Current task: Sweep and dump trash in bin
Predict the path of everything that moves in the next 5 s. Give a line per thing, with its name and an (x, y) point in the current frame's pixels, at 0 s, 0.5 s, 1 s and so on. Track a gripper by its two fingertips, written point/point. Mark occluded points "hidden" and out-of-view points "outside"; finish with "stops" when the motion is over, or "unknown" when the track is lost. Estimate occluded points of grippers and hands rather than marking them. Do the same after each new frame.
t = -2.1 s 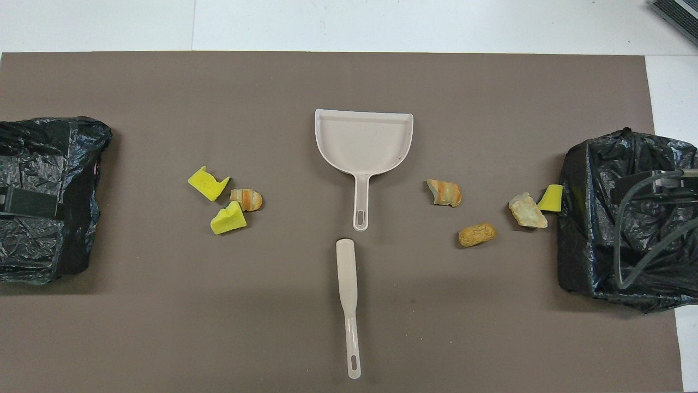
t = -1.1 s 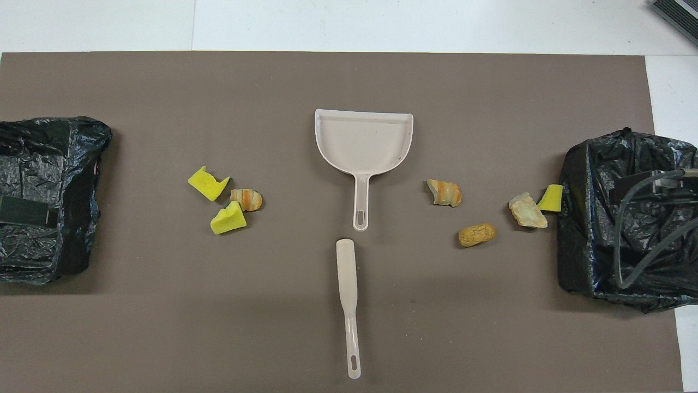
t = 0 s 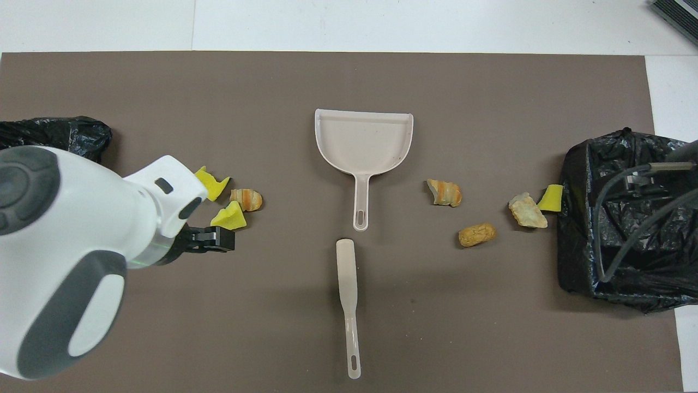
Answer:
beige dustpan: (363, 155) (363, 155) (363, 155) (363, 155) (363, 155) (363, 155) (379, 154) (398, 153) (390, 166) (380, 193) (369, 201)
beige hand brush: (348, 306) (348, 306) (348, 306) (348, 306) (348, 306) (343, 306) (306, 306) (235, 292) (180, 260) (157, 239) (191, 236)
yellow sponge piece with pointed corners: (208, 183) (208, 183) (208, 183) (208, 183) (208, 183) (208, 183) (208, 183) (208, 183) (208, 183) (208, 183) (225, 182)
robot's left gripper: (223, 244)/(168, 247) (303, 277)/(254, 282) (359, 312)/(317, 315) (375, 336)/(334, 334) (372, 334)/(331, 332) (355, 333)/(343, 332) (321, 339)/(309, 338) (238, 330)/(224, 331) (177, 274)/(163, 275) (161, 264)/(148, 267) (209, 259)/(197, 262)
robot's right gripper: (652, 201)/(593, 199) (567, 177)/(515, 182) (486, 166)/(438, 165) (419, 170)/(375, 162) (378, 194)/(338, 184) (379, 206)/(345, 199) (384, 201)/(370, 199) (431, 186)/(416, 190) (435, 186)/(424, 196) (435, 201)/(430, 215) (429, 199)/(427, 213)

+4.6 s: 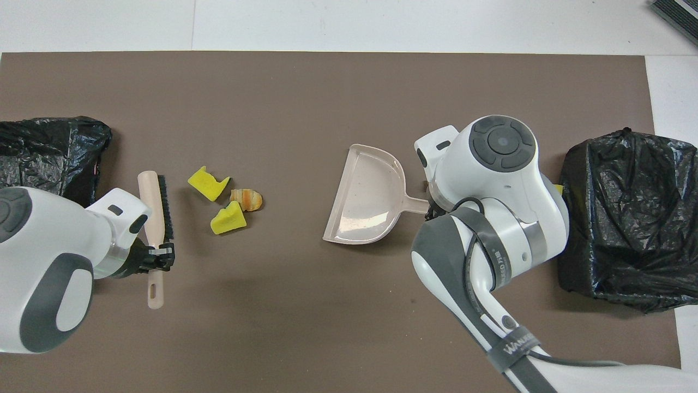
beige dustpan: (378, 196) (368, 202) (347, 207) (336, 206) (336, 205) (345, 208) (353, 211) (363, 212) (359, 213) (351, 211) (358, 217)
beige hand brush: (154, 236) (198, 236) (239, 233) (271, 229) (285, 224) (246, 190) (207, 157) (226, 161) (244, 190) (267, 223) (290, 240)
yellow sponge piece with pointed corners: (208, 183) (228, 182) (249, 172) (260, 149) (261, 141) (261, 141) (261, 141) (261, 142) (276, 161) (292, 179) (318, 204)
yellow sponge piece with green back: (228, 218) (239, 218) (258, 210) (282, 199) (308, 192) (329, 196) (350, 199) (359, 199) (355, 199) (347, 198) (360, 203)
striped croissant piece: (246, 199) (258, 199) (272, 193) (280, 182) (280, 180) (280, 180) (280, 180) (281, 181) (286, 188) (295, 198) (361, 235)
robot's left gripper: (166, 264)/(153, 267) (214, 260)/(203, 263) (256, 258)/(246, 261) (291, 257)/(281, 260) (299, 255)/(288, 256) (247, 234)/(235, 231) (204, 189)/(193, 185) (217, 190)/(207, 186) (238, 219)/(228, 214) (268, 251)/(257, 249) (293, 270)/(282, 268)
robot's right gripper: (435, 201)/(430, 216) (427, 199)/(426, 213) (404, 202)/(403, 216) (390, 206)/(388, 220) (390, 206)/(388, 220) (397, 204)/(396, 218) (412, 203)/(412, 218) (420, 202)/(420, 216) (416, 201)/(416, 215) (408, 199)/(409, 213) (421, 204)/(421, 219)

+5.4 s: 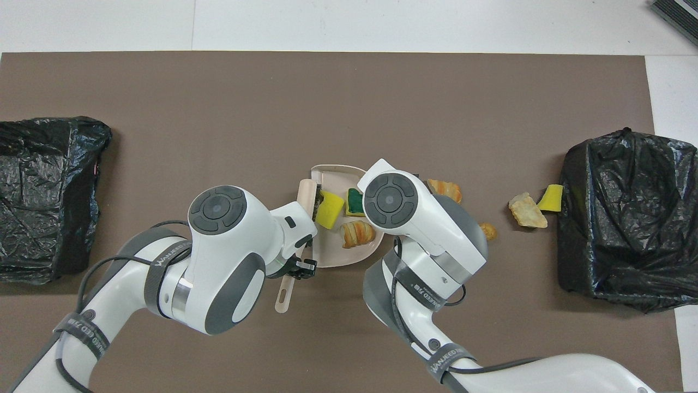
beige dustpan: (356, 216) (365, 205) (370, 195) (394, 180) (456, 163) (549, 159) (648, 188) (687, 202) (689, 202) (691, 210) hidden
beige hand brush: (297, 243) (279, 244) (261, 261) (266, 284) (304, 295) (338, 300) (346, 304) stops
yellow sponge piece with pointed corners: (329, 210) (323, 201) (337, 189) (361, 175) (419, 158) (509, 154) (614, 180) (651, 193) (639, 190) (646, 193) (645, 191)
yellow sponge piece with green back: (358, 202) (369, 194) (375, 186) (399, 171) (458, 153) (548, 148) (656, 176) (690, 188) (690, 188) (689, 193) (669, 204)
striped croissant piece: (358, 234) (365, 225) (370, 217) (394, 203) (453, 187) (543, 184) (646, 212) (680, 225) (647, 223) (637, 226) (637, 226)
robot's left gripper: (299, 273)/(288, 271) (284, 277)/(272, 275) (263, 294)/(251, 292) (262, 320)/(249, 321) (318, 325)/(306, 327) (349, 327)/(337, 328) (355, 333)/(343, 334) (361, 330)/(342, 332) (351, 298)/(310, 306) (292, 250)/(250, 258) (199, 243)/(153, 246)
robot's right gripper: (417, 203)/(418, 217) (423, 197)/(423, 211) (434, 189)/(433, 204) (451, 172)/(451, 187) (524, 153)/(525, 169) (631, 147)/(632, 164) outside outside outside outside outside

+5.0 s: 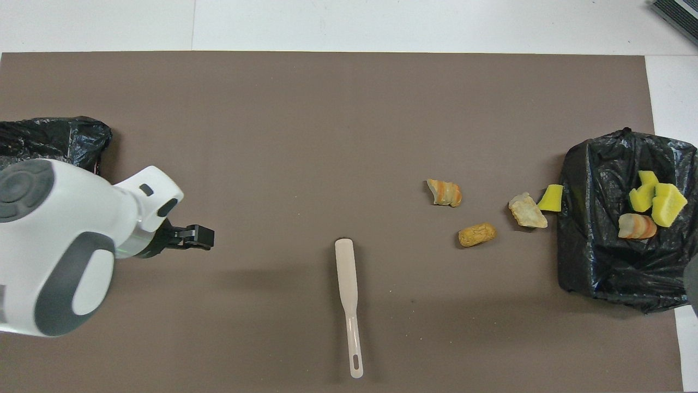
beige dustpan: hidden (675, 200) (609, 200) (569, 173) (490, 160) (405, 157) (355, 149) (348, 144) stops
robot's left gripper: (206, 243)/(160, 246) (113, 223)/(54, 226) (74, 215)/(7, 219) (63, 208)/outside (53, 209)/outside (53, 211)/outside (55, 215)/outside (54, 215)/outside (57, 217)/outside (96, 202)/(33, 207) (185, 183)/(131, 186)
robot's right gripper: outside outside outside (640, 224)/(625, 235) (527, 219)/(510, 223) (416, 212)/(400, 212) (357, 196)/(343, 195) (361, 189)/(326, 187) (364, 228)/(320, 230) (364, 298)/(321, 298) (373, 331)/(338, 331)

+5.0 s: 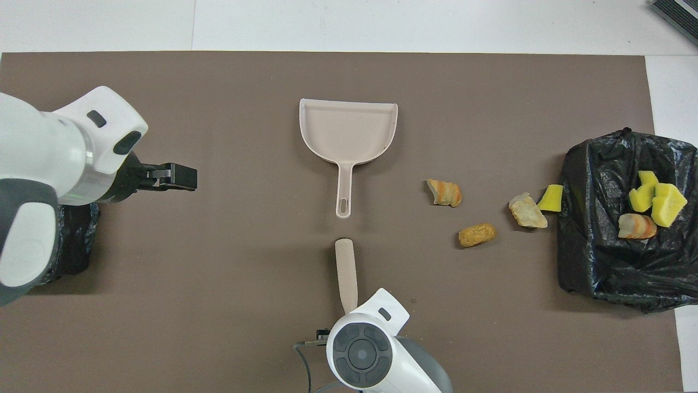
beige dustpan: (348, 144) (348, 144) (348, 144) (348, 144) (348, 144) (350, 133) (325, 138) (300, 171) (312, 197) (322, 205) (325, 206)
beige hand brush: (349, 306) (349, 306) (350, 302) (399, 273) (466, 244) (537, 227) (556, 226) (518, 230) (449, 227) (483, 204) (542, 202)
striped croissant piece: (444, 192) (444, 192) (444, 192) (444, 192) (444, 192) (444, 192) (444, 192) (442, 192) (412, 182) stops
golden nugget: (477, 234) (477, 234) (477, 234) (477, 234) (477, 234) (477, 234) (477, 234) (475, 235) (445, 249) stops
pale bread chunk: (528, 211) (528, 211) (528, 211) (528, 211) hidden (528, 211) (527, 210) (496, 209) (423, 212) (432, 210) (433, 210)
small yellow-green sponge wedge: (551, 198) (551, 198) (551, 198) (551, 198) (551, 198) (551, 198) (550, 198) (533, 190) (512, 185) hidden (511, 187)
robot's left gripper: (193, 183)/(139, 184) (275, 172)/(226, 169) (345, 185)/(303, 181) (370, 200)/(331, 193) (362, 198)/(333, 192) (342, 186)/(328, 182) (286, 179)/(275, 169) (241, 198)/(236, 184) (254, 223)/(250, 209) (262, 232)/(258, 218) (267, 235)/(263, 222)
robot's right gripper: (373, 332)/(338, 333) (365, 336)/(344, 336) (357, 335)/(345, 335) (397, 311)/(385, 310) (458, 278)/(445, 275) (547, 256)/(534, 255) (576, 257)/(562, 257) (526, 258)/(514, 259) (461, 259)/(449, 260) (497, 237)/(484, 237) (569, 232)/(556, 232)

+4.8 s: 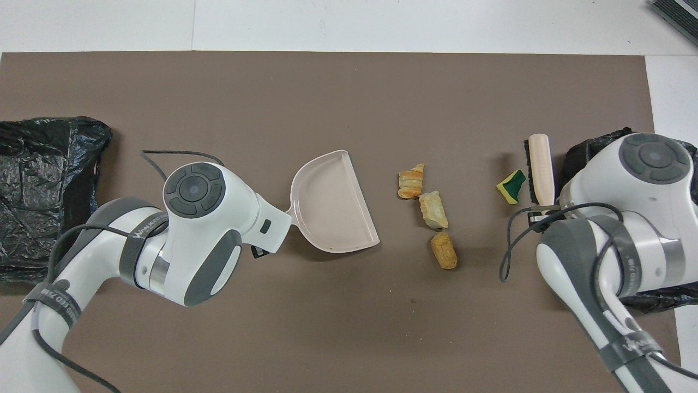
beige dustpan: (324, 205) (327, 206) (327, 206) (327, 206) (327, 206) (327, 206) (329, 214) stops
beige hand brush: (543, 199) (538, 207) (487, 211) (417, 212) (371, 222) (372, 228) (428, 247) (474, 292) (455, 277) (429, 255) (384, 253)
striped croissant piece: (411, 181) (411, 181) (408, 182) (379, 187) (331, 193) (319, 194) (321, 200) (326, 206) (326, 206) (326, 206) (318, 206)
golden nugget: (444, 250) (444, 250) (444, 250) hidden hidden hidden hidden (444, 250) (427, 239) (407, 226) (358, 231)
pale bread chunk: (433, 210) (433, 210) (428, 211) (400, 222) (386, 223) (395, 221) (400, 220) (400, 216) (395, 213) (389, 208) (346, 201)
small yellow-green sponge wedge: (511, 187) (509, 187) (466, 193) (397, 197) (346, 210) (333, 215) (334, 221) (336, 229) (336, 229) (336, 229) (326, 230)
robot's right gripper: (554, 230)/(541, 230) (551, 235)/(539, 235) (498, 239)/(487, 241) (433, 239)/(422, 242) (374, 255)/(364, 258) (386, 262)/(374, 264) (440, 278)/(427, 278) (478, 325)/(466, 321) (465, 325)/(454, 321) (438, 288)/(427, 288) (384, 282)/(373, 285)

